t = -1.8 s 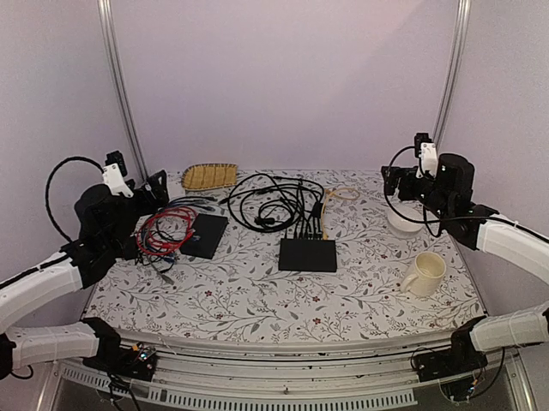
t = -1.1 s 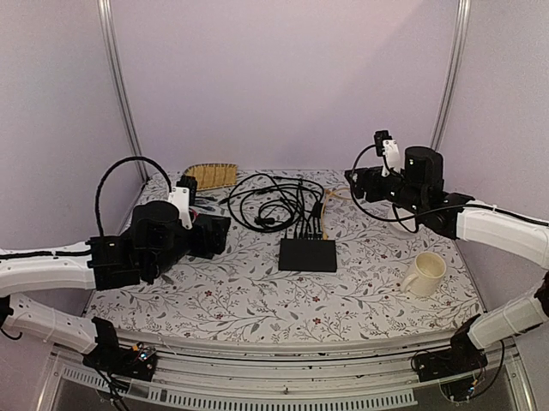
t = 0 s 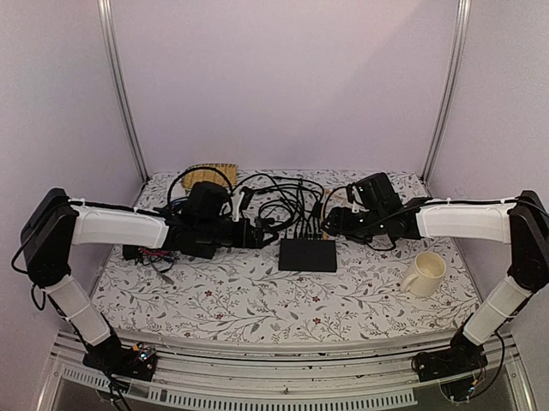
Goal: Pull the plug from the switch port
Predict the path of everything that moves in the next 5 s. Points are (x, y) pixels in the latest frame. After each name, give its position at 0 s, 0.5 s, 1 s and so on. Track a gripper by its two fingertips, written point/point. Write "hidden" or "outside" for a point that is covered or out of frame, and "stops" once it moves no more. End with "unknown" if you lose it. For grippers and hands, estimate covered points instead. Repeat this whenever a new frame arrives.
black network switch: (308, 255) (308, 255) (308, 255) (309, 255) (310, 256) (310, 260) (309, 261) (307, 262) (302, 264) (298, 266) (294, 268)
yellow cable: (335, 202) (335, 202) (335, 202) (335, 202) (334, 202) (330, 203) (326, 204) (324, 205) (324, 206) stops
robot's left gripper: (253, 238)/(277, 237) (271, 247)/(291, 243) (274, 255)/(294, 249) (280, 254)/(298, 248) (281, 257)/(299, 249) (280, 262)/(294, 251) (279, 265)/(288, 252) (277, 261)/(287, 247) (274, 257)/(286, 243) (269, 261)/(281, 249) (267, 266)/(279, 254)
robot's right gripper: (321, 226)/(342, 233) (320, 243)/(343, 250) (326, 247)/(347, 256) (320, 251)/(339, 259) (319, 251)/(337, 261) (318, 252)/(335, 261) (317, 252)/(333, 261) (314, 256)/(331, 262) (310, 263)/(328, 269) (305, 267)/(324, 273) (304, 268)/(323, 273)

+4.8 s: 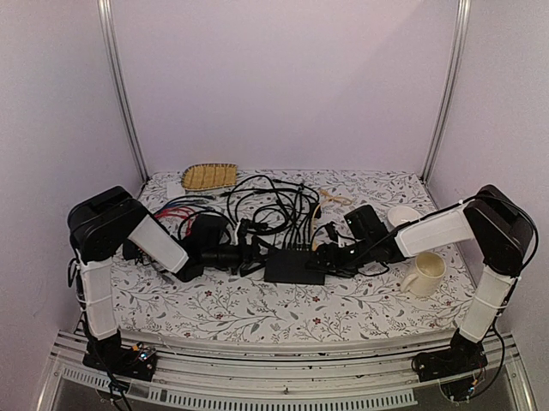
robot's left gripper: (267, 265)/(279, 253) (264, 263)/(277, 252) (258, 263)/(273, 252) (256, 269)/(271, 258) (256, 269)/(272, 258) (259, 254)/(275, 243) (258, 257)/(274, 246) (259, 260)/(274, 249) (259, 261)/(274, 250) (249, 249)/(264, 236) (240, 229)/(254, 214)
robot's right gripper: (305, 268)/(323, 273) (304, 271)/(322, 276) (304, 274)/(324, 277) (313, 261)/(334, 263) (304, 205)/(319, 206) (298, 205)/(307, 205) (303, 209)/(313, 207) (316, 209)/(327, 206) (314, 208)/(327, 204) (287, 208)/(303, 202) (268, 211)/(282, 206)

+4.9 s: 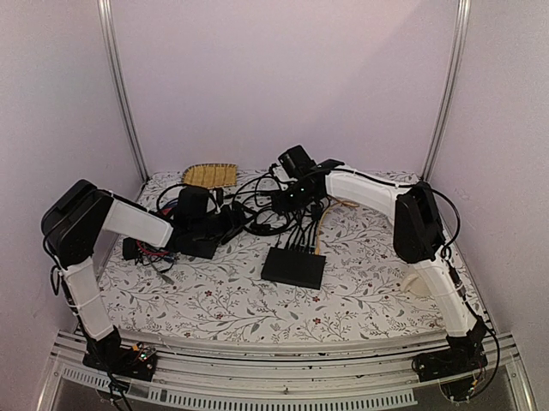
black network switch: (293, 268) (293, 268) (293, 268) (293, 268) (293, 268) (286, 263) (277, 265) (280, 276) (283, 283) stops
yellow cable: (329, 214) (329, 214) (329, 214) (329, 214) (329, 214) (325, 212) (318, 213) (318, 218) (320, 221) stops
robot's left gripper: (242, 229)/(256, 215) (235, 232)/(249, 216) (231, 230)/(244, 213) (227, 230)/(240, 213) (226, 232)/(239, 215) (230, 226)/(242, 209) (237, 218)/(248, 200) (250, 233)/(261, 217) (261, 238)/(271, 224) (266, 241)/(270, 235) (267, 235)/(267, 235)
robot's right gripper: (273, 210)/(287, 204) (261, 223)/(274, 217) (259, 228)/(271, 223) (261, 229)/(268, 226) (261, 227)/(264, 226) (256, 208)/(259, 206) (252, 231)/(254, 229) (256, 236)/(258, 235) (257, 245)/(259, 244) (258, 251)/(260, 249) (262, 254)/(265, 252)

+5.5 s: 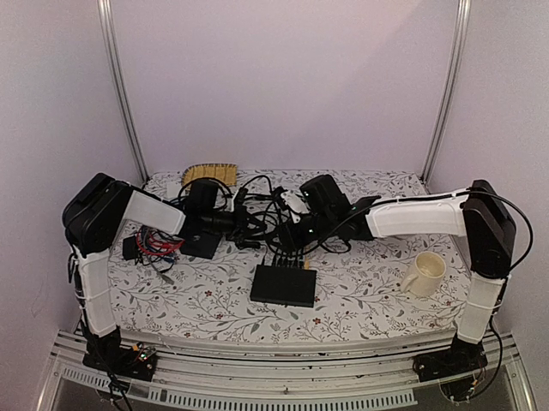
robot's left gripper: (265, 228)/(265, 228) (264, 219)/(264, 219) (269, 218)/(269, 218) (273, 216)/(273, 216) (265, 210)/(265, 210) (247, 229)/(255, 225) (240, 229)/(252, 222) (221, 223)/(234, 215) (217, 223)/(229, 214) (221, 226)/(232, 216) (232, 237)/(243, 228)
robot's right gripper: (269, 241)/(283, 234) (274, 214)/(290, 210) (278, 217)/(294, 213) (270, 213)/(287, 208) (281, 228)/(298, 223) (285, 233)/(305, 227) (275, 260)/(297, 252) (244, 275)/(265, 266) (243, 283)/(263, 273) (268, 289)/(287, 277) (282, 294)/(302, 281)

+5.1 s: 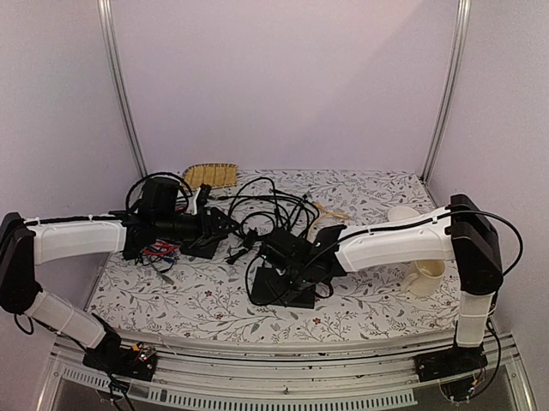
black network switch: (283, 287) (284, 287) (288, 287) (313, 286) stops
robot's left gripper: (228, 236)/(240, 228) (218, 229)/(230, 220) (215, 231)/(227, 223) (219, 234)/(230, 225) (227, 241)/(238, 233) (248, 263)/(257, 256) (264, 268)/(273, 261) (277, 265)/(287, 259) (277, 268)/(288, 263) stops
robot's right gripper: (275, 293)/(294, 279) (237, 293)/(253, 278) (237, 299)/(252, 285) (258, 309)/(273, 294) (260, 277)/(279, 264) (292, 268)/(313, 262) (302, 266)/(321, 264) (298, 258)/(317, 256) (296, 256)/(315, 254) (299, 256)/(314, 254) (301, 257)/(313, 255)

